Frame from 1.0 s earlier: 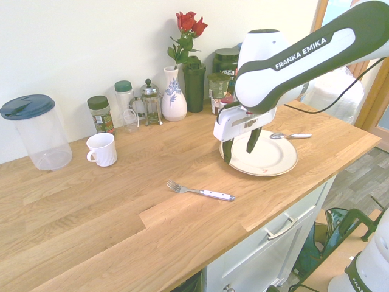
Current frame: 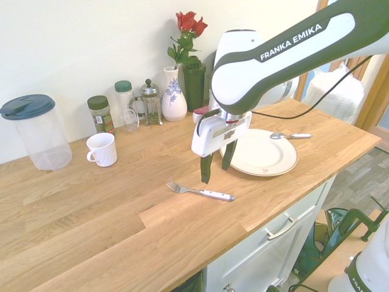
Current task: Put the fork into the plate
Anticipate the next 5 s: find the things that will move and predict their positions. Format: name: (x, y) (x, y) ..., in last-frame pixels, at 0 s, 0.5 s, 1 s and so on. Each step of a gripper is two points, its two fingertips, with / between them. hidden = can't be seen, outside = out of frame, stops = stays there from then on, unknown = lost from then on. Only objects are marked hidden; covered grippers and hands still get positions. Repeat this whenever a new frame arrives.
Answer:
fork with white handle: (201, 192) (201, 192) (201, 192) (201, 192) (202, 193) (211, 173) (220, 153) (229, 135) (237, 140) (241, 143) (244, 145)
robot gripper: (205, 183)/(225, 169) (211, 202)/(228, 185) (213, 210)/(227, 189) (213, 207)/(224, 190) (216, 203)/(222, 193) (224, 183)/(230, 175) (232, 164)/(238, 158) (240, 147)/(246, 142) (249, 151)/(254, 146) (252, 154)/(257, 149) (255, 156)/(260, 151)

